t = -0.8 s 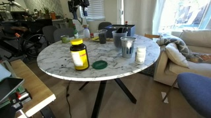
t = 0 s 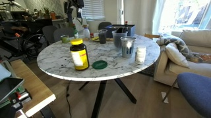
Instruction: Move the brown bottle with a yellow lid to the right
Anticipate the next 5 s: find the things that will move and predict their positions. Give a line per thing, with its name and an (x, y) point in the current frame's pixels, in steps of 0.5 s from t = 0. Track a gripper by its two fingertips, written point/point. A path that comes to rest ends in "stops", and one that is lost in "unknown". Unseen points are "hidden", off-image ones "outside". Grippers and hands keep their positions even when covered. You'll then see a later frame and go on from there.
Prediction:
brown bottle with yellow lid: (79, 55) (79, 55) (79, 55) (79, 55) (79, 54) (79, 54) (84, 44) (94, 23) (106, 6) (114, 0) (130, 0)
gripper: (79, 18)/(71, 21) (77, 20)/(70, 24) (76, 23)/(70, 24) (74, 36)/(69, 33) (77, 42)/(73, 38) (76, 45)/(74, 43) (82, 34)/(79, 33) (87, 18)/(84, 17) outside outside outside

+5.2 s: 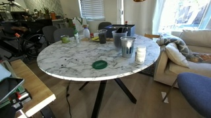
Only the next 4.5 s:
brown bottle with yellow lid: (139, 0) (145, 0) (151, 0) (157, 1) (159, 7) (153, 24) (149, 35) (149, 37) (146, 39) (145, 44)
gripper: outside outside outside outside outside (151, 24)/(153, 18) (147, 30)/(149, 25) (148, 30)/(150, 26) (144, 32)/(147, 29) (144, 30)/(149, 26)

